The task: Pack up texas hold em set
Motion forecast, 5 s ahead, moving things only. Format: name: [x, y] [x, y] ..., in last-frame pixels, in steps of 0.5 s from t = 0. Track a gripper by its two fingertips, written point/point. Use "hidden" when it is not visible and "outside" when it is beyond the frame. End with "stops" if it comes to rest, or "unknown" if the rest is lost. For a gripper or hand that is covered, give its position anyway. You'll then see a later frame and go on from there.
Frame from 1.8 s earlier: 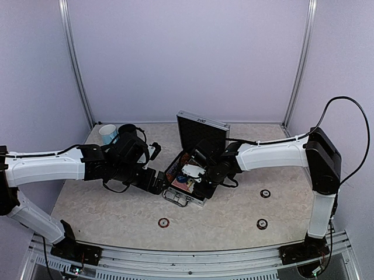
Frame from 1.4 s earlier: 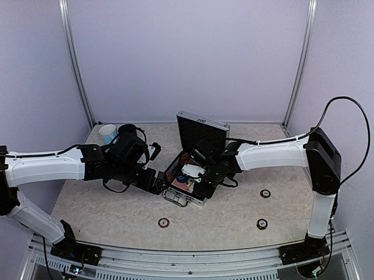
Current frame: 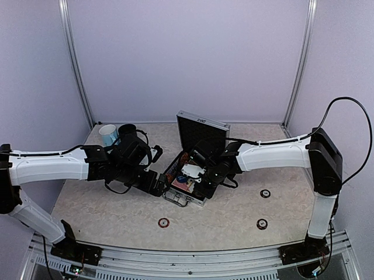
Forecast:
robot's left gripper: [148, 180]/[169, 188] [148, 181]/[169, 189] [147, 181]/[168, 189] [151, 197]/[172, 206] [153, 209]/[173, 221] [156, 217]/[171, 228] [158, 219]/[171, 228] [158, 219]/[170, 227] [159, 220]/[168, 226] [158, 218]/[165, 224] [155, 204]/[169, 214]
robot's right gripper: [199, 191]/[200, 189] [200, 189]/[201, 187] [201, 183]/[203, 182] [199, 185]/[205, 177] [198, 188]/[210, 172] [197, 189]/[210, 173] [198, 190]/[210, 174] stops

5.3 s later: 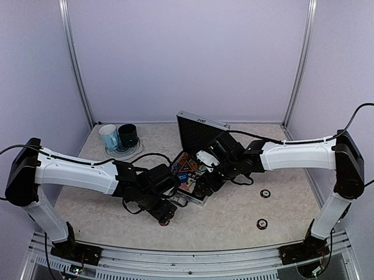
red poker chip: [164, 221] hidden hidden hidden hidden hidden hidden hidden hidden [168, 214] [164, 220]
robot's left gripper: [156, 204]/[172, 217] [159, 209]/[170, 222] [160, 214]/[169, 226] [161, 216]/[168, 226] [162, 217]/[168, 224] [162, 216]/[168, 223] [161, 213]/[167, 220] [164, 203]/[171, 211] [168, 189]/[176, 197] [166, 189]/[176, 198] [159, 206]/[172, 216]
robot's right gripper: [195, 190]/[208, 177] [196, 191]/[209, 179] [196, 192]/[209, 179] [196, 192]/[209, 179] [196, 192]/[209, 179] [196, 192]/[209, 179] [193, 192]/[205, 182] [188, 191]/[201, 183] [184, 191]/[194, 187] [181, 188]/[190, 186] [197, 186]/[206, 184]

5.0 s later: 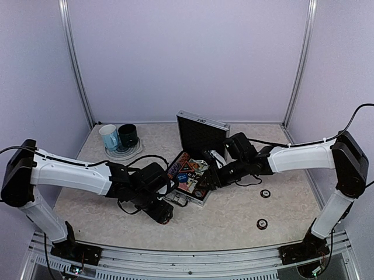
red poker chip: [164, 220] hidden hidden hidden hidden hidden [171, 220] [201, 242] [207, 247] hidden hidden
robot's left gripper: [158, 208]/[171, 217] [159, 213]/[171, 222] [159, 216]/[169, 224] [159, 217]/[169, 225] [160, 217]/[169, 225] [161, 217]/[169, 224] [162, 214]/[169, 221] [165, 207]/[176, 216] [190, 209]/[206, 230] [203, 232]/[212, 251] [203, 234]/[210, 253]
robot's right gripper: [197, 186]/[207, 184] [199, 187]/[209, 185] [199, 187]/[209, 185] [200, 188]/[209, 186] [200, 189]/[209, 186] [200, 189]/[209, 186] [199, 189]/[209, 186] [198, 188]/[207, 186] [213, 179]/[223, 178] [221, 183]/[231, 182] [222, 184]/[231, 183]

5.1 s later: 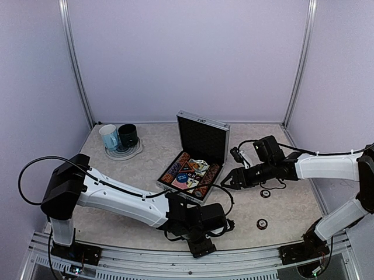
robot's left gripper: [202, 234]/[209, 253] [204, 236]/[210, 254] [199, 228]/[207, 241] [198, 227]/[205, 239] [198, 228]/[204, 238] [198, 228]/[204, 237] [191, 225]/[197, 234] [190, 216]/[200, 232] [191, 221]/[199, 236] [191, 225]/[197, 237] [192, 226]/[197, 236]
robot's right gripper: [222, 184]/[231, 183] [222, 185]/[230, 184] [221, 184]/[230, 184] [221, 185]/[229, 184] [221, 185]/[229, 185] [221, 188]/[230, 187] [222, 190]/[231, 189] [217, 195]/[225, 195] stops

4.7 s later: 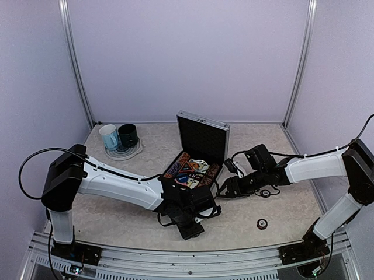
robot's left gripper: [191, 226]/[197, 237] [192, 225]/[197, 234] [194, 220]/[199, 229] [194, 213]/[200, 222] [195, 211]/[202, 220] [195, 211]/[202, 220] [195, 210]/[202, 220] [175, 205]/[189, 220] [142, 190]/[162, 195] [141, 186]/[160, 189] [141, 187]/[161, 191]
robot's right gripper: [217, 195]/[226, 195] [217, 195]/[226, 195] [217, 195]/[226, 194] [209, 206]/[216, 206] [201, 209]/[207, 209] [198, 212]/[201, 212] [198, 212]/[200, 212] [191, 212]/[197, 209] [176, 223]/[187, 211] [186, 226]/[196, 214] [186, 228]/[194, 215]

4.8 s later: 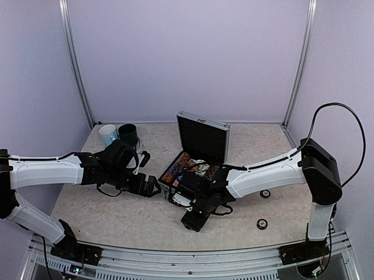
robot's right gripper: [187, 228]/[195, 215] [186, 226]/[192, 215] [186, 224]/[191, 217] [184, 226]/[191, 215] [180, 226]/[187, 213] [178, 226]/[184, 215] [178, 225]/[184, 214] [178, 224]/[184, 214] [178, 223]/[183, 214] [179, 222]/[183, 214] [181, 221]/[185, 213]

